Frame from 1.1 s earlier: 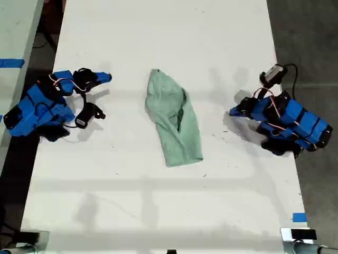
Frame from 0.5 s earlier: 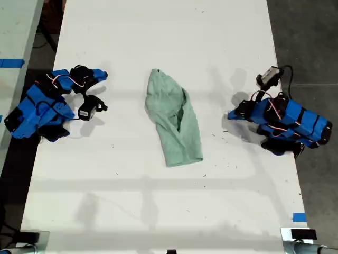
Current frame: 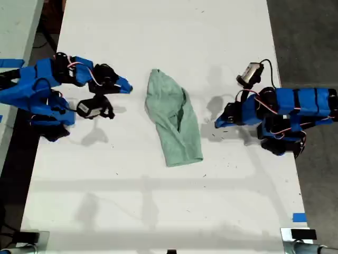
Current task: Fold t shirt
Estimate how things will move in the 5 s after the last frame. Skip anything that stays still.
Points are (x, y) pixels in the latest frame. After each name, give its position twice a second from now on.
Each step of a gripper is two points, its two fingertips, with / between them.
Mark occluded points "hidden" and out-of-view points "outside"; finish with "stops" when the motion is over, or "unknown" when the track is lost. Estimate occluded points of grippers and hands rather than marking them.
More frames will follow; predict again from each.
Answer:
green t-shirt: (174, 120) (174, 120) (174, 120) (173, 120) (171, 121) (170, 115) (168, 109) stops
robot's left gripper: (134, 89)/(134, 89) (169, 139)/(178, 139) (168, 162)/(177, 164) (170, 161)/(171, 162) (168, 161)/(169, 161) (156, 165)/(157, 165) (149, 100)/(149, 100) (125, 47)/(133, 42) (105, 65)/(105, 65) (112, 91)/(113, 91) (112, 91)/(112, 90)
robot's right gripper: (217, 125)/(217, 125) (205, 137)/(196, 135) (202, 143)/(193, 142) (200, 149)/(191, 148) (194, 160)/(193, 160) (179, 169)/(178, 169) (184, 105)/(183, 105) (210, 62)/(197, 58) (232, 99)/(232, 98) (223, 130)/(220, 130) (224, 128)/(222, 129)

